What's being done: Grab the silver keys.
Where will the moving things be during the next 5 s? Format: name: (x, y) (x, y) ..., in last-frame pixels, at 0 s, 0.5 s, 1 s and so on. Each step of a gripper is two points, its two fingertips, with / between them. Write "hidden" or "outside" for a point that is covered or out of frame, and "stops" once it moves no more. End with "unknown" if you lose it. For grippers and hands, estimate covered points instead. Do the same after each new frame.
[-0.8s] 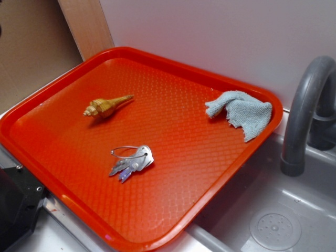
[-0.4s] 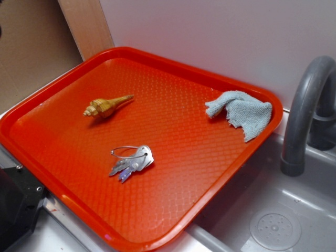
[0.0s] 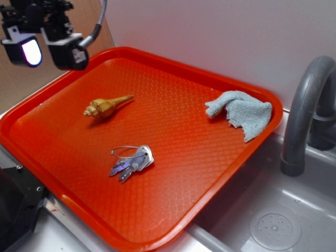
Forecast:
silver keys on a wire ring: (132, 162) (132, 162) (132, 162) (132, 162) (132, 162) (132, 162) (132, 162) (133, 163) (132, 165) (134, 168) (130, 155)
robot's right gripper: (44, 60)/(78, 63) (50, 98)/(96, 91) (77, 132)/(119, 117) (85, 152)/(127, 140) (75, 165)/(118, 154) (63, 154)/(109, 139) (84, 136)/(126, 121) (109, 148)/(149, 137) (104, 152)/(146, 141) (107, 151)/(149, 140) (116, 163)/(143, 156)

